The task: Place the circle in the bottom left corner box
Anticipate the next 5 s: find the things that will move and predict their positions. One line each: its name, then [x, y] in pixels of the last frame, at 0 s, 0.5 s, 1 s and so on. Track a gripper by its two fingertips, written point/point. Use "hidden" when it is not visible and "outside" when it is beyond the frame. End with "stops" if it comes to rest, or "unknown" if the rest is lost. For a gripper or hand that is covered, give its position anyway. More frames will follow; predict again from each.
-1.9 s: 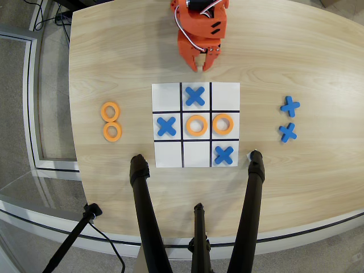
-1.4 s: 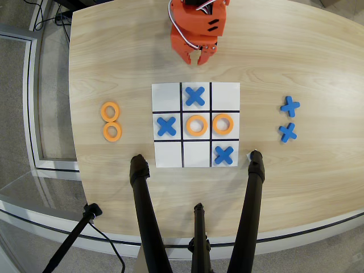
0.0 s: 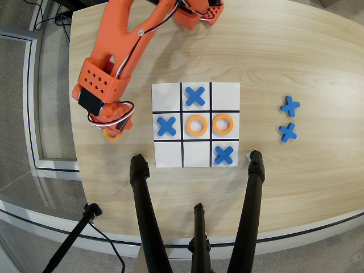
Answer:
gripper: [117, 118]/[128, 125] [110, 117]/[120, 124] [112, 114]/[122, 121] [113, 114]/[123, 121] [110, 114]/[120, 121] [113, 110]/[123, 116] [116, 95]/[126, 102] [121, 86]/[130, 94] [129, 74]/[139, 82] [132, 73]/[133, 74] [156, 71]/[158, 72]

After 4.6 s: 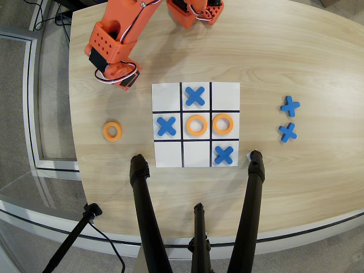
orange ring: hidden hidden [231, 98] [226, 95] stops
gripper: [133, 71]/[134, 73] [164, 76]/[166, 77] [226, 93]/[229, 93] [234, 98]/[237, 98] [231, 90]/[233, 90] [231, 91]/[233, 91] [231, 94]/[233, 94] [231, 100]/[244, 102] [226, 78]/[243, 77] [199, 65]/[202, 65] [156, 46]/[156, 46]

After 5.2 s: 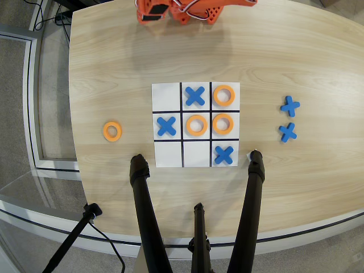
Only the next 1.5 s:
gripper: [144, 17]/[144, 17] [145, 7]/[145, 7] [145, 7]/[145, 7] unknown

